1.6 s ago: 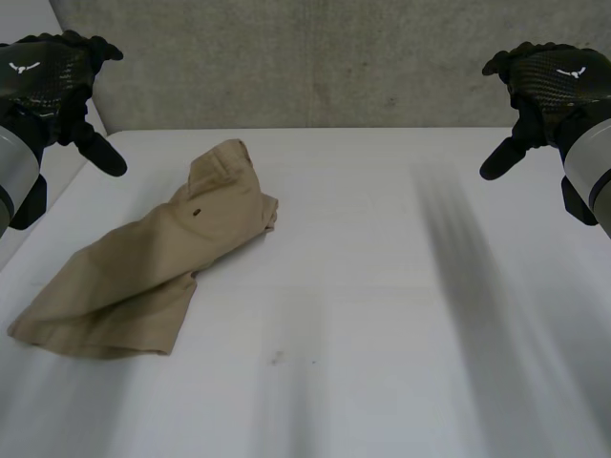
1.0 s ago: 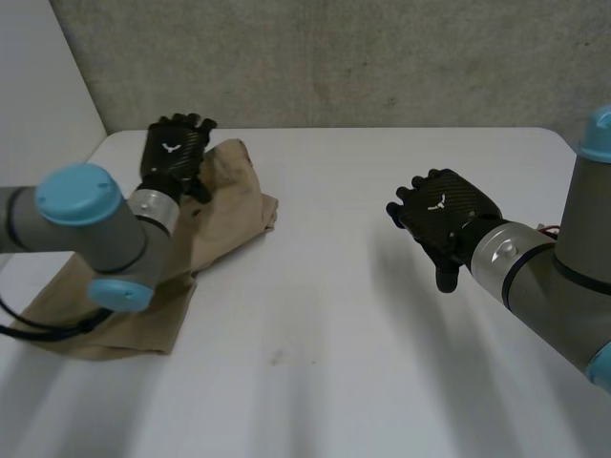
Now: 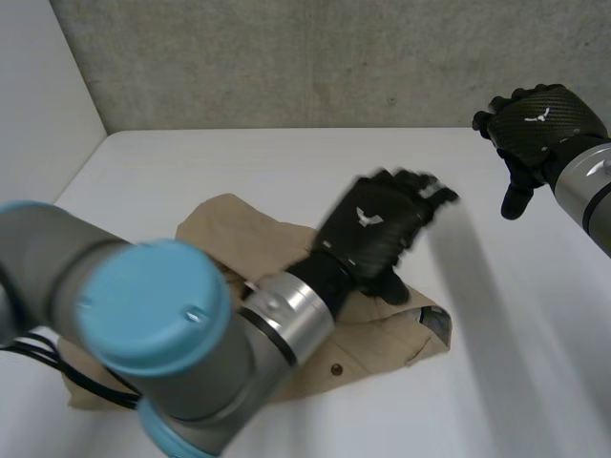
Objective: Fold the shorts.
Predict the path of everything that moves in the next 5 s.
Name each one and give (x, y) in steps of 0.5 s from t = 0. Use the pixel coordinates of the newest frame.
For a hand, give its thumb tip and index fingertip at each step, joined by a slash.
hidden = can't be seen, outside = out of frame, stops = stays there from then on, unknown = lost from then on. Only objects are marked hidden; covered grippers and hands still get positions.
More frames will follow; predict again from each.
khaki shorts: (250, 315) (264, 301) (278, 286) (324, 291) (329, 297) (330, 295) (331, 290) (332, 283) (335, 272) (347, 287) (352, 300)
left robot hand: (402, 298)/(453, 197) (287, 303)/(322, 209) (173, 309)/(190, 222) (174, 326)/(193, 241) (191, 353)/(211, 279) (199, 387)/(225, 314) (206, 396)/(234, 322) (211, 393)/(235, 321) (206, 335)/(215, 275) (206, 280)/(222, 240) (204, 310)/(223, 272)
right robot hand: (510, 213)/(477, 125) (474, 192)/(453, 125) (439, 172)/(428, 124) (440, 232)/(425, 172) (408, 300)/(388, 254) (395, 305)/(379, 271) (407, 300)/(396, 272) (423, 286)/(416, 264) (445, 258)/(437, 234) (443, 302)/(420, 268) (426, 316)/(396, 266)

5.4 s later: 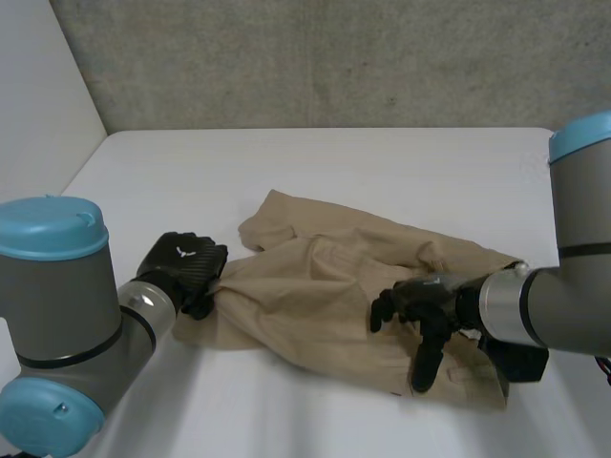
khaki shorts: (353, 301) (346, 238) (326, 117) (319, 249) (325, 263) (327, 265) (327, 268) (326, 270) (315, 271) (310, 276) (311, 277)
left robot hand: (202, 312)/(220, 272) (193, 231)/(207, 199) (164, 93)/(173, 69) (198, 319)/(214, 279) (182, 315)/(197, 274) (178, 314)/(192, 273) (178, 314)/(191, 272) (177, 315)/(191, 271) (173, 338)/(201, 258) (167, 373)/(189, 326) (181, 374)/(200, 330)
right robot hand: (420, 386)/(375, 327) (448, 242)/(428, 208) (466, 114)/(451, 83) (424, 332)/(396, 284) (435, 335)/(412, 276) (416, 341)/(397, 295) (424, 335)/(410, 314) (430, 379)/(405, 329) (431, 347)/(420, 323) (445, 325)/(437, 303) (443, 329)/(434, 307)

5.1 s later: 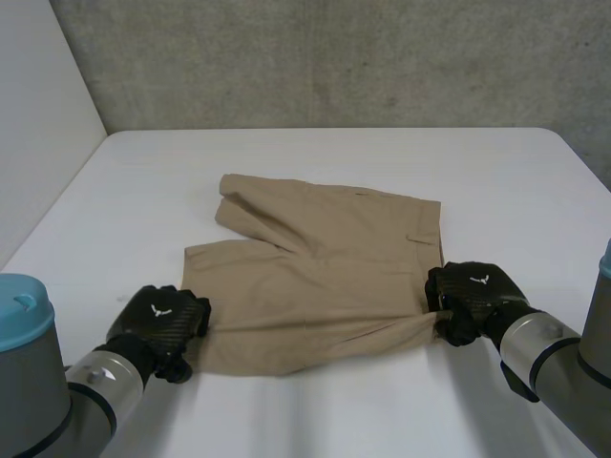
khaki shorts: (311, 277) (311, 278) (314, 276) (323, 270) (326, 202) (326, 133) (332, 228) (338, 323) (345, 318) (350, 272) (351, 271)
left robot hand: (183, 374)/(202, 331) (181, 362)/(198, 311) (172, 343)/(186, 293) (153, 315)/(161, 277) (139, 178)/(145, 154) (135, 48)/(141, 34) (149, 233)/(164, 206) (163, 418)/(187, 378) (188, 354)/(218, 311) (247, 228)/(259, 195) (248, 205)/(266, 129)
right robot hand: (443, 329)/(433, 307) (444, 331)/(433, 309) (457, 322)/(444, 298) (491, 297)/(471, 268) (501, 191)/(484, 158) (496, 92)/(485, 57) (493, 244)/(473, 209) (490, 396)/(461, 362) (492, 358)/(456, 321) (472, 261)/(456, 226) (474, 267)/(461, 195)

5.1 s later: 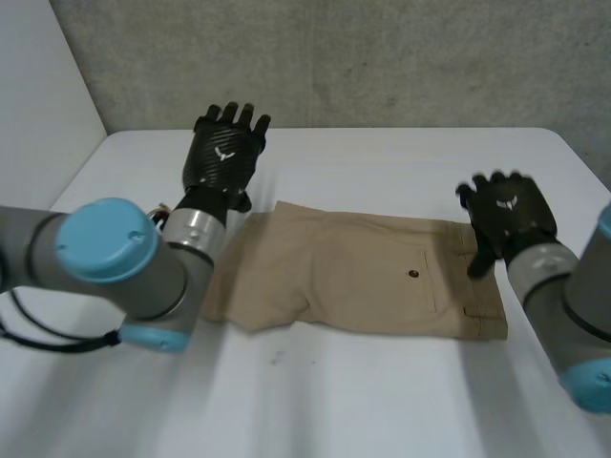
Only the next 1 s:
left robot hand: (245, 206)/(265, 118) (233, 258)/(252, 171) (227, 239)/(244, 144)
right robot hand: (475, 273)/(462, 192) (509, 298)/(500, 260) (372, 267)/(352, 236)

